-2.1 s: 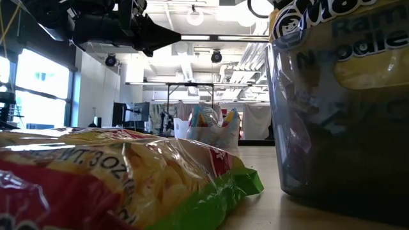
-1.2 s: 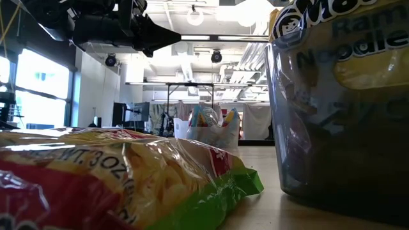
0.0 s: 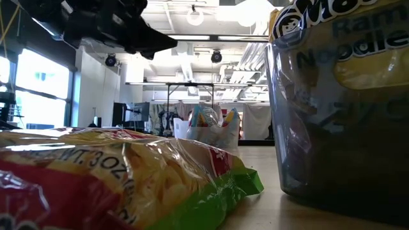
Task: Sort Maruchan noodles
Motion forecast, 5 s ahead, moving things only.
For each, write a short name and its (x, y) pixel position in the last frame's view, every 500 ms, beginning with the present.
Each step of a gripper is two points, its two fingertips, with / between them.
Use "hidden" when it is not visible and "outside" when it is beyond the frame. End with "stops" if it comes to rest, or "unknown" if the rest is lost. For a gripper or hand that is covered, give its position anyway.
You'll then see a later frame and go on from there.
green-edged lime chili shrimp ramen packet: (112, 181) (112, 181) (112, 181) (112, 173) (114, 152) (115, 131) (118, 157) (150, 131) (152, 121) (148, 103) (141, 106)
robot's left gripper: (178, 43)/(178, 43) (154, 45)/(153, 43) (129, 106)/(110, 90) (145, 143)/(120, 124) (137, 171)/(105, 153) (110, 159)/(109, 158) (125, 114)/(125, 114) (144, 91)/(144, 91) (144, 88)/(144, 88) (148, 68)/(148, 68) (145, 68)/(145, 68)
robot's right gripper: (287, 64)/(287, 64) (262, 44)/(262, 44) (261, 45)/(261, 45) (261, 45)/(261, 45) (261, 45)/(261, 45) (261, 45)/(261, 45) (257, 48)/(257, 48) (226, 81)/(226, 81) (217, 103)/(217, 103) (199, 128)/(199, 128) (187, 100)/(185, 115)

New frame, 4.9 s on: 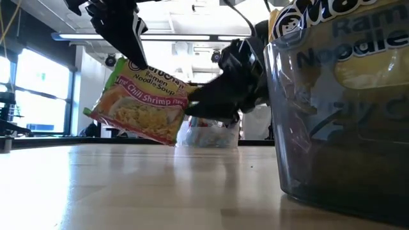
green-edged lime chili shrimp ramen packet: (141, 103) (139, 119) (137, 135) (135, 148) (135, 148) (136, 147) (139, 143) (162, 130) (172, 110) (173, 94) (172, 79)
robot's left gripper: (145, 68)/(145, 68) (147, 60)/(147, 60) (148, 59)/(148, 59) (141, 79)/(141, 79) (149, 121)/(146, 118) (146, 146)/(141, 141) (144, 144)/(143, 144) (158, 111)/(158, 111) (166, 82)/(166, 82) (169, 73)/(169, 73) (171, 56)/(171, 56)
robot's right gripper: (189, 106)/(186, 118) (170, 116)/(172, 129) (161, 87)/(160, 104) (169, 115)/(167, 130) (211, 106)/(205, 118) (223, 98)/(215, 111) (224, 122)/(220, 128) (231, 98)/(231, 100) (209, 105)/(211, 117) (181, 99)/(185, 114) (170, 100)/(173, 111)

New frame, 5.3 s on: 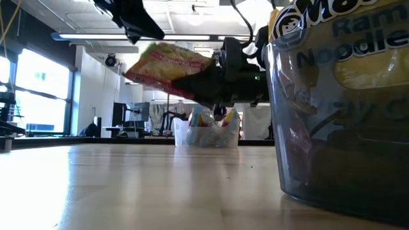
green-edged lime chili shrimp ramen packet: (171, 70) (162, 51) (142, 36) (141, 35) (141, 34) (104, 30) hidden hidden hidden hidden hidden
robot's left gripper: (164, 37)/(164, 37) (147, 14)/(146, 4) (141, 9)/outside (151, 20)/(142, 6) (149, 29)/(141, 21) (120, 19)/(113, 15) outside outside outside outside outside
robot's right gripper: (173, 90)/(174, 93) (173, 77)/(174, 78) (161, 66)/(162, 66) (161, 65)/(161, 65) (160, 63)/(160, 63) (162, 48)/(166, 51) (192, 62)/(192, 62) (192, 62)/(192, 62) (192, 60)/(192, 60) (193, 60)/(193, 60) (246, 54)/(246, 54)

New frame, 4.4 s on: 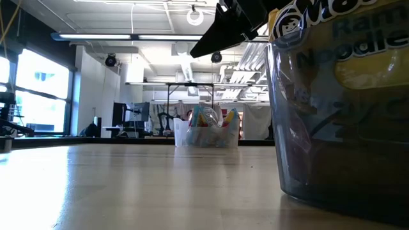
blue-edged yellow ramen packet: hidden hidden hidden hidden hidden hidden (271, 141) (261, 142) (261, 142) (244, 142) (221, 142)
robot's left gripper: outside outside (120, 18)/(119, 18) (164, 35)/(164, 35) (170, 49)/(170, 49) (171, 44)/(171, 44) (172, 46)/(172, 46) (168, 57)/(168, 57) (166, 63)/(166, 62) (166, 65)/(166, 63) (167, 82)/(165, 79)
robot's right gripper: (192, 60)/(192, 60) (236, 46)/(236, 46) (274, 89)/(274, 89) (310, 115)/(310, 115) (314, 132)/(314, 132) (300, 142)/(300, 142) (271, 140)/(271, 140) (249, 124)/(249, 124) (285, 122)/(285, 122) (264, 131)/(264, 131) (264, 146)/(264, 146)

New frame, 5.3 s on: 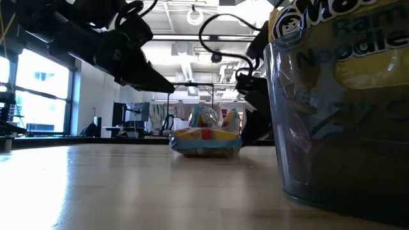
blue-edged yellow ramen packet: (206, 142) (201, 142) (215, 142) (220, 141) (221, 141) (221, 141) (204, 135) (184, 128) (163, 126) (141, 133) (120, 141)
robot's left gripper: (174, 90)/(173, 88) (169, 123)/(167, 124) (182, 146)/(184, 147) (195, 138)/(195, 138) (191, 119)/(193, 119) (186, 76)/(187, 73) (182, 74)/(183, 70) (171, 85)/(171, 82) (167, 75)/(165, 73) (164, 82)/(155, 85) (156, 109)/(141, 112)
robot's right gripper: (236, 152)/(236, 152) (226, 135)/(226, 135) (223, 132)/(223, 132) (234, 104)/(234, 104) (254, 123)/(257, 125) (241, 143)/(258, 155) (217, 146)/(227, 154) (208, 129)/(208, 129) (182, 104)/(182, 104) (174, 96)/(174, 96) (173, 96)/(173, 96)

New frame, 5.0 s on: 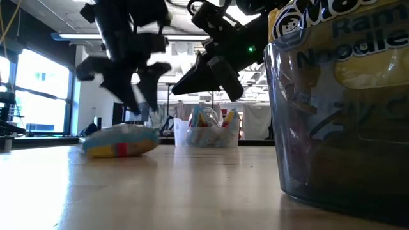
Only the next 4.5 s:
blue-edged yellow ramen packet: (120, 141) (115, 141) (115, 140) (127, 140) (140, 125) (154, 102) (168, 85) (185, 96) (184, 100) (183, 103)
robot's left gripper: (156, 109)/(141, 112) (99, 111)/(78, 114) (99, 134)/(78, 143) (115, 127)/(105, 134) (122, 118)/(122, 118) (154, 77)/(154, 77) (176, 70)/(176, 70) (186, 80)/(186, 80) (187, 84)/(187, 84) (185, 87)/(185, 87)
robot's right gripper: (173, 96)/(173, 96) (179, 102)/(179, 102) (176, 98)/(176, 98) (176, 96)/(176, 96) (188, 95)/(188, 95) (212, 88)/(212, 88) (231, 92)/(231, 92) (241, 100)/(241, 100) stops

